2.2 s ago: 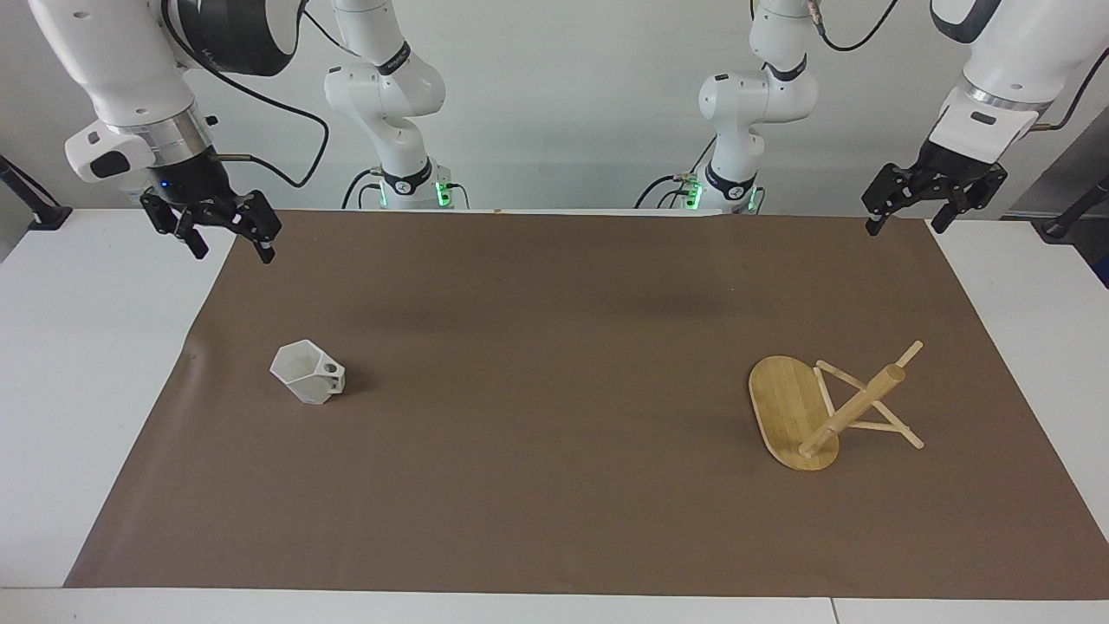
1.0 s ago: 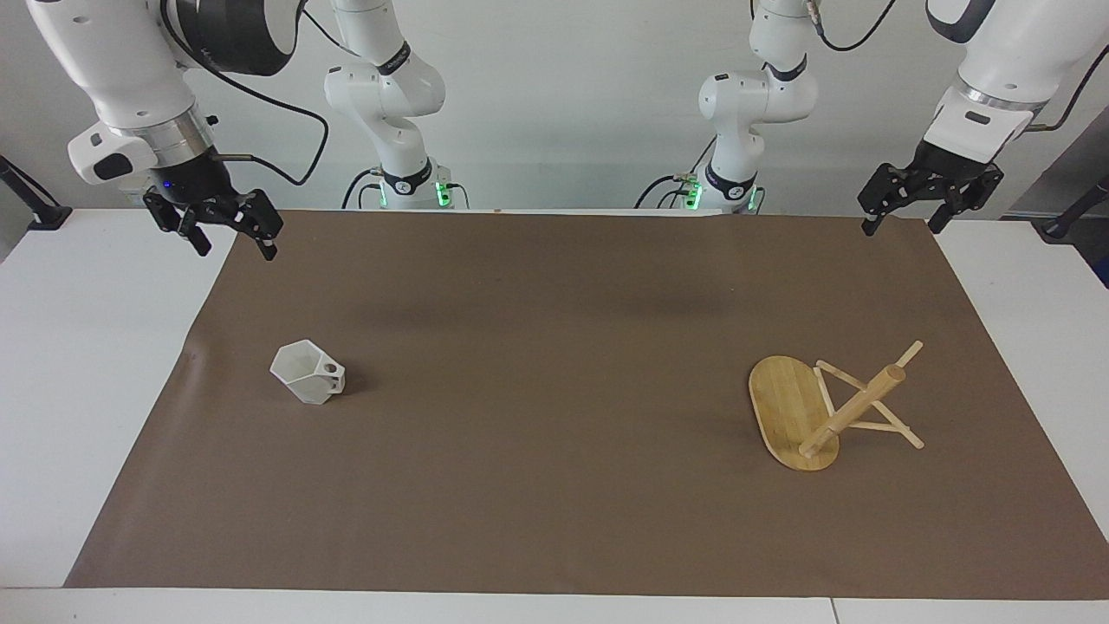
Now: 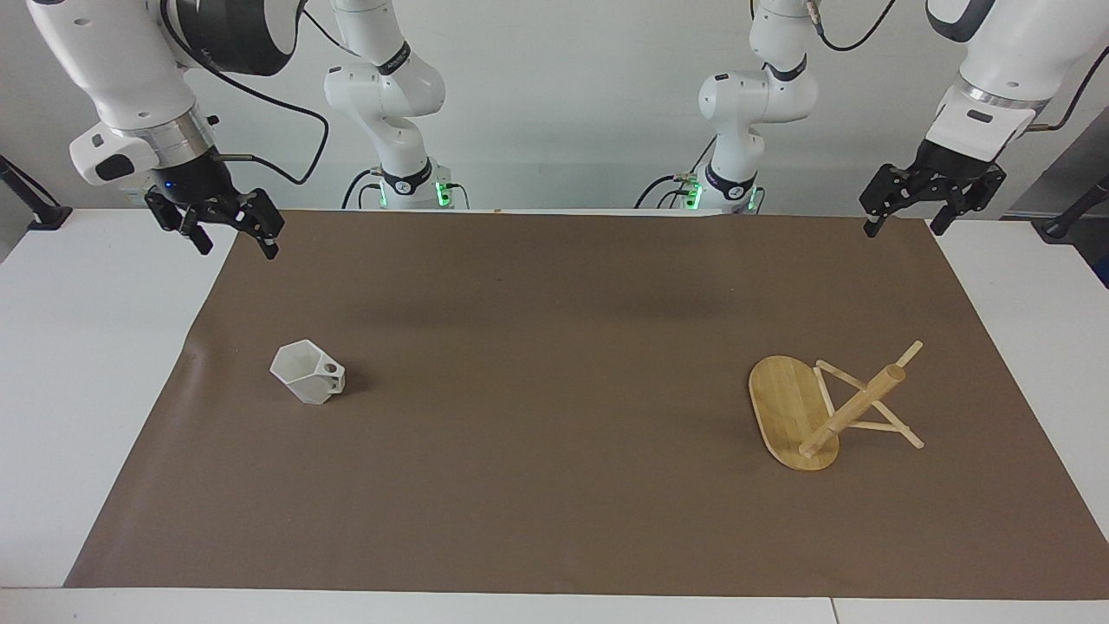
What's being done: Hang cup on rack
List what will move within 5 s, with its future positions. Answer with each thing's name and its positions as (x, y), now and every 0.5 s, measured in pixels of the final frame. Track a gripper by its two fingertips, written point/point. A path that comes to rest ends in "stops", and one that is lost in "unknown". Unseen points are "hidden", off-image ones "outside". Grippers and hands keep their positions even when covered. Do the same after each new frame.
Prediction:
white hexagonal cup: (308, 371) (308, 371) (308, 371) (308, 371) (308, 371) (308, 372) (305, 377) (298, 385) (304, 383) (342, 376) (443, 352)
robot's left gripper: (871, 236)/(933, 234) (872, 237)/(934, 234) (872, 237)/(935, 235) (872, 237)/(935, 235) (871, 237)/(934, 235) (864, 236)/(927, 235) (858, 236)/(921, 236) (855, 236)/(919, 236) (845, 236)/(907, 236) (835, 234)/(896, 234) (824, 247)/(885, 249)
robot's right gripper: (209, 251)/(270, 255) (206, 258)/(268, 262) (205, 309)/(266, 308) (223, 361)/(279, 359) (243, 371)/(293, 369) (255, 380)/(295, 379) (268, 382)/(285, 381) (274, 380)/(276, 380) (274, 379)/(277, 379) (312, 372)/(314, 372) (413, 361)/(416, 360)

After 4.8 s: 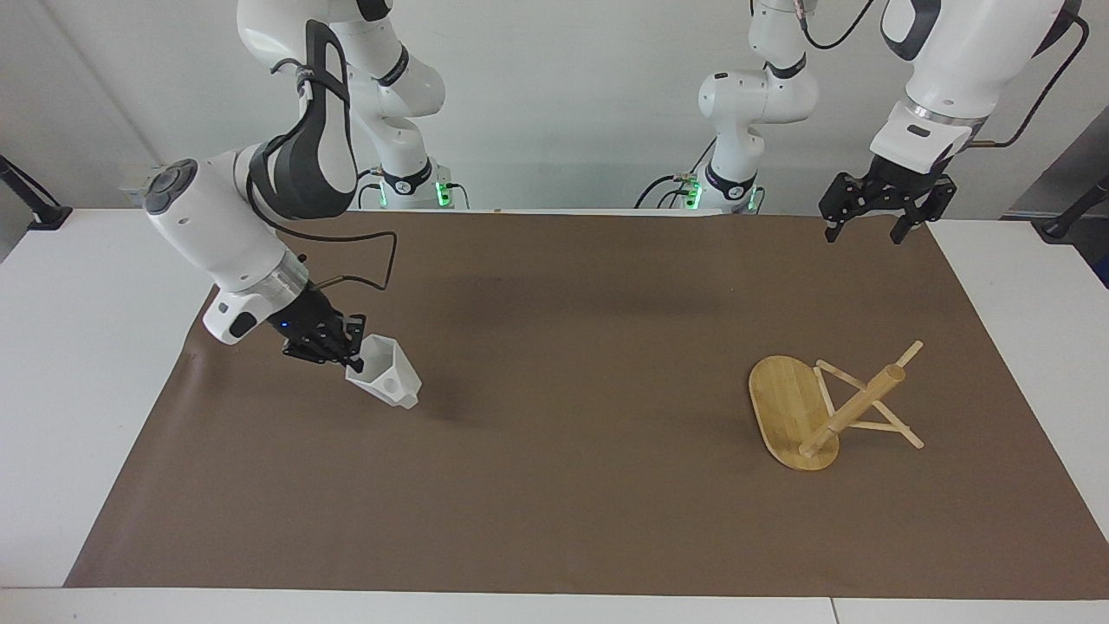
white hexagonal cup: (383, 371) (508, 332) (577, 300) (622, 274) (650, 268) (680, 255) (709, 232) stops
robot's left gripper: (831, 241)/(892, 242) (818, 250)/(876, 253) (801, 252)/(849, 249) (794, 257)/(837, 253) (780, 253)/(832, 263) (782, 247)/(838, 278) (776, 250)/(826, 291) (779, 246)/(814, 289) (764, 233)/(790, 277) (729, 229)/(754, 274) (713, 236)/(739, 280)
robot's right gripper: (356, 370)/(359, 369) (475, 341)/(478, 339) (543, 316)/(545, 313) (593, 293)/(594, 290) (617, 286)/(618, 284) (650, 272)/(651, 269) (676, 252)/(677, 249) stops

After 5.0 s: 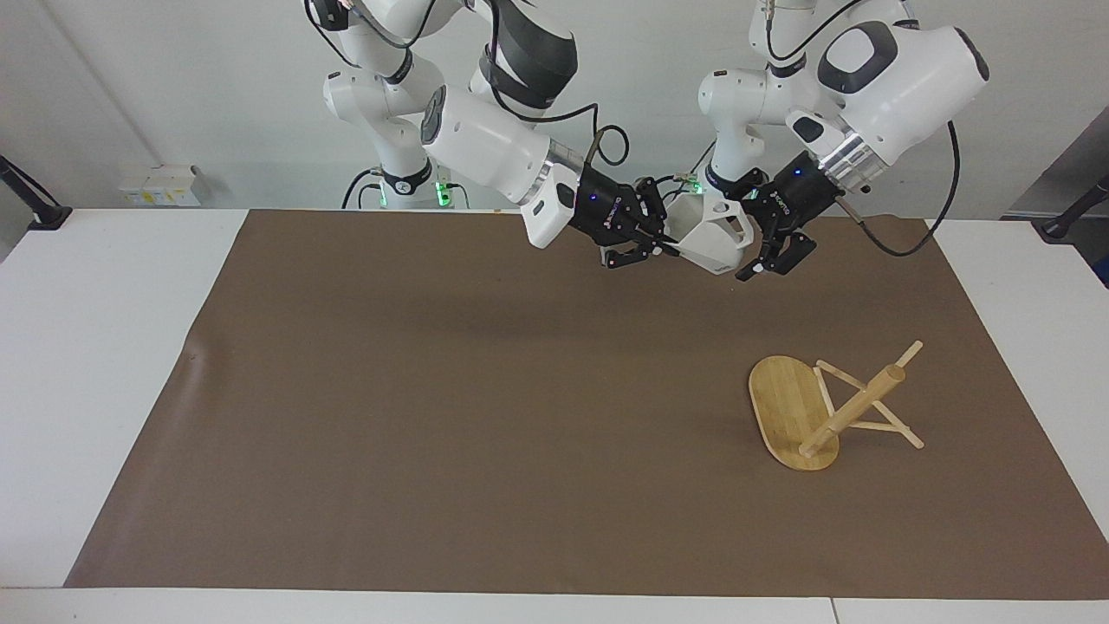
robot's left gripper: (713, 235)/(739, 279) (705, 244)/(730, 288) (700, 243)/(725, 288) (698, 242)/(723, 287) (696, 239)/(720, 284) (696, 245)/(716, 282) (696, 244)/(716, 281) (694, 237)/(713, 273) (696, 236)/(715, 272) (702, 236)/(722, 272) (726, 250)/(750, 285)
robot's right gripper: (676, 253)/(678, 250) (676, 253)/(678, 250) (673, 256)/(675, 252) (672, 256)/(673, 253) (669, 257)/(671, 254) (669, 258)/(670, 255) (669, 258)/(671, 255) (658, 274)/(678, 238) (633, 291)/(666, 234) (515, 351)/(560, 301) (406, 356)/(462, 330)

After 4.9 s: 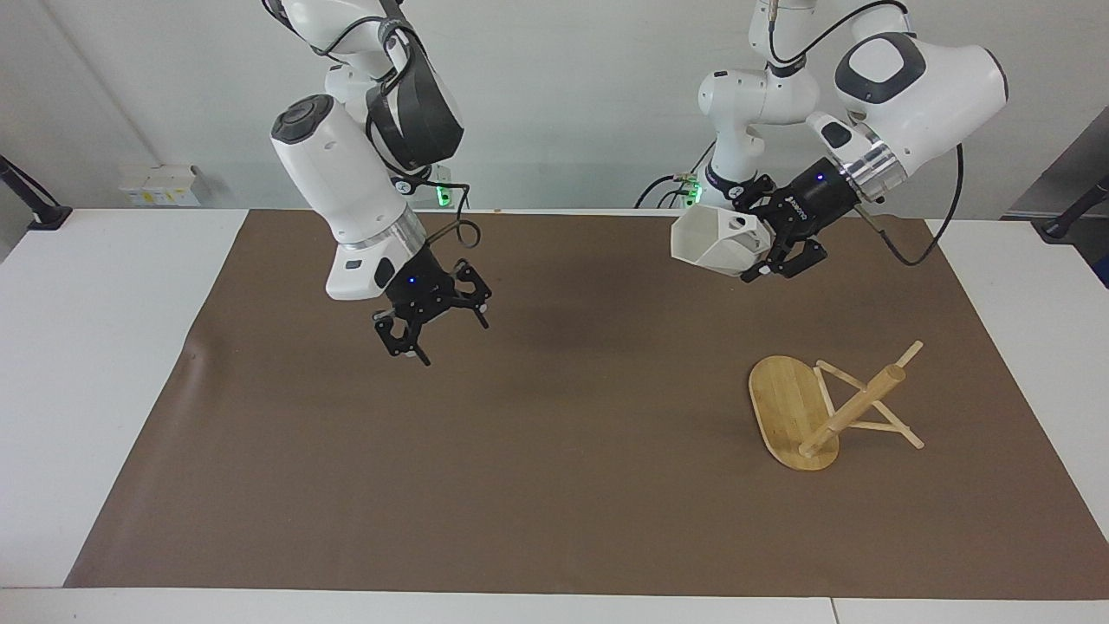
white hexagonal cup: (719, 239) (751, 278) (773, 312) (774, 334) (774, 353) (778, 366) (785, 376) (798, 380) (808, 385) (824, 393) (829, 395)
robot's left gripper: (721, 245)/(743, 281) (747, 276)/(779, 309) (767, 303)/(808, 329) (767, 321)/(810, 343) (757, 341)/(801, 361) (756, 352)/(800, 370) (762, 362)/(807, 378) (770, 366)/(815, 382) (776, 369)/(822, 384) (793, 373)/(838, 385) (796, 374)/(842, 386)
robot's right gripper: (424, 360)/(478, 328) (351, 317)/(410, 308) (293, 290)/(355, 288) (252, 259)/(315, 263) (256, 244)/(315, 249) (263, 243)/(320, 248) (251, 235)/(309, 240) stops

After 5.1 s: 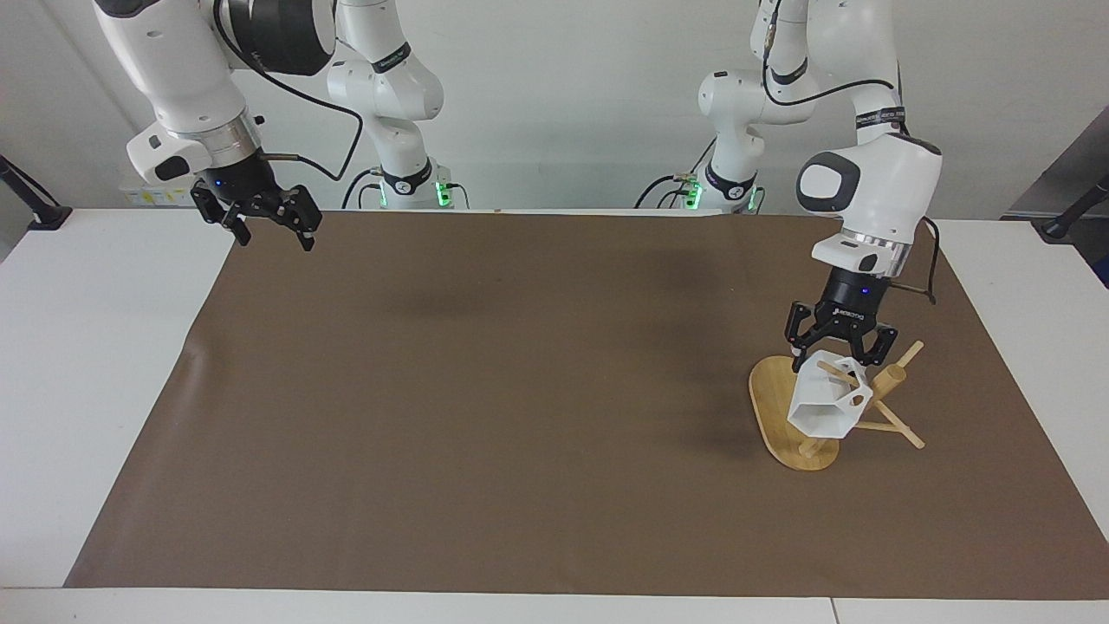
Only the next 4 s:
robot's left gripper: (797, 374)/(842, 386) (801, 369)/(861, 385) (838, 346)/(901, 365) (860, 269)/(924, 282) (845, 233)/(905, 244) (844, 214)/(905, 226) (849, 216)/(910, 227) (859, 219)/(921, 229) (868, 220)/(930, 229)

